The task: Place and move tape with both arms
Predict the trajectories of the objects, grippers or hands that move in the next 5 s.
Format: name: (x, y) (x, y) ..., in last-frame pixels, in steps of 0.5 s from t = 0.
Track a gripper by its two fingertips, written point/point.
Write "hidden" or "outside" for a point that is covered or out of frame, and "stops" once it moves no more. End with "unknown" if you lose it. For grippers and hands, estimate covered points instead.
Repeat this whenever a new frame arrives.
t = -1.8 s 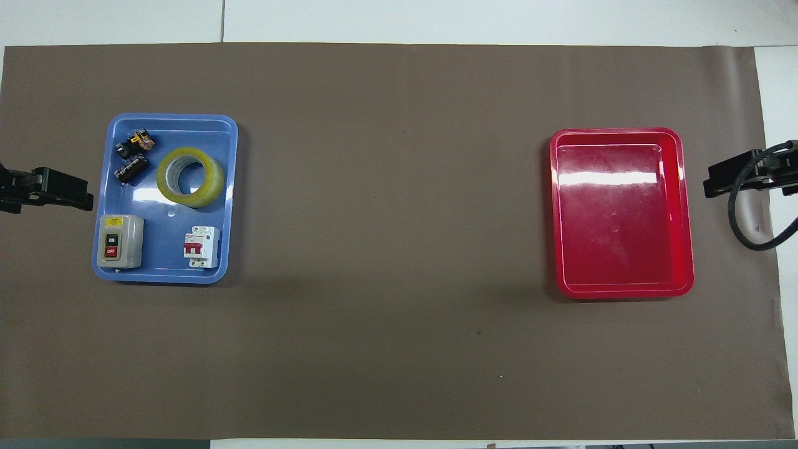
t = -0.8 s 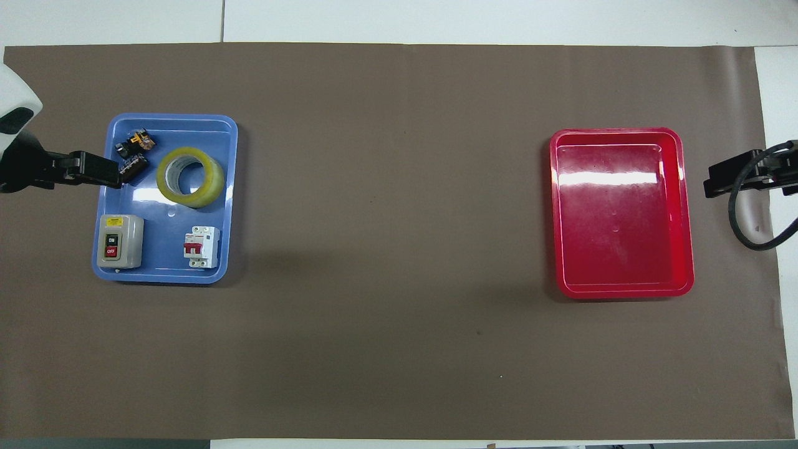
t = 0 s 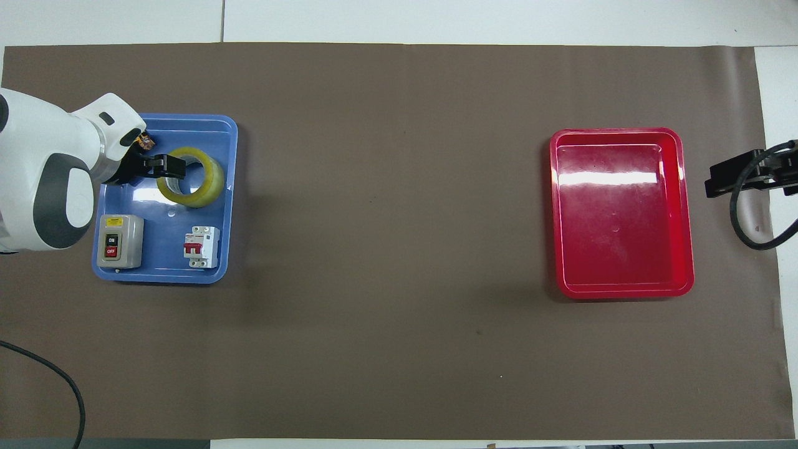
yellow tape roll: (191, 177) (191, 177) (191, 177) (200, 177) (239, 180) (327, 193) (372, 197) (387, 201) stops
robot's left gripper: (170, 168)/(121, 170) (178, 176)/(132, 178) (175, 177)/(145, 181) (164, 177)/(153, 178) (212, 179)/(200, 181) (317, 197)/(307, 200) (354, 201)/(344, 203) (364, 202)/(354, 204) (375, 203)/(353, 208) (369, 188)/(324, 200) (269, 172)/(217, 184)

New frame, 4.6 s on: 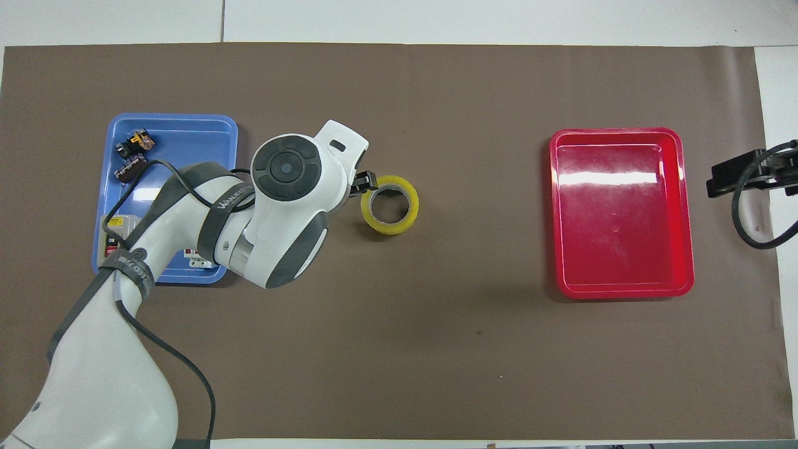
yellow tape roll: (390, 205) (390, 205) (390, 205) (390, 205) (390, 205) (390, 205) (391, 205) (402, 198) (456, 179) (570, 181) (621, 206)
robot's left gripper: (348, 182)/(302, 195) (238, 169)/(183, 180) (138, 181)/(77, 189) (89, 185)/(23, 192) (57, 186)/outside (38, 205)/outside (42, 207)/outside stops
robot's right gripper: (788, 185)/(715, 187) (769, 181)/(697, 186) (608, 163)/(547, 178) (473, 179)/(424, 192) (438, 190)/(396, 202) (435, 194)/(395, 207) (424, 197)/(403, 203) (420, 199)/(410, 202) (476, 172)/(466, 175) (600, 162)/(590, 167) (640, 193)/(631, 199)

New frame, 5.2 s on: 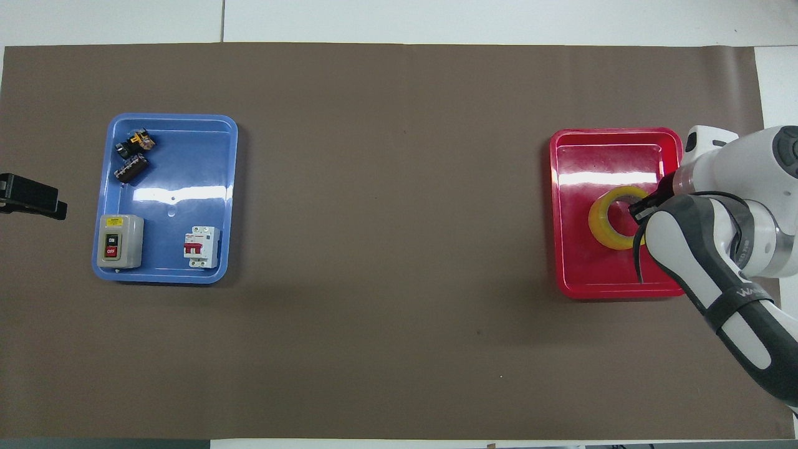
robot's right gripper: (642, 202)/(633, 208) (639, 211)/(631, 217) (652, 202)/(626, 218) (660, 175)/(613, 186) (724, 172)/(663, 174) (797, 189)/(724, 179) outside/(724, 186) (789, 194)/(712, 189) (791, 194)/(715, 188) (796, 193)/(719, 193) (794, 191)/(719, 195)

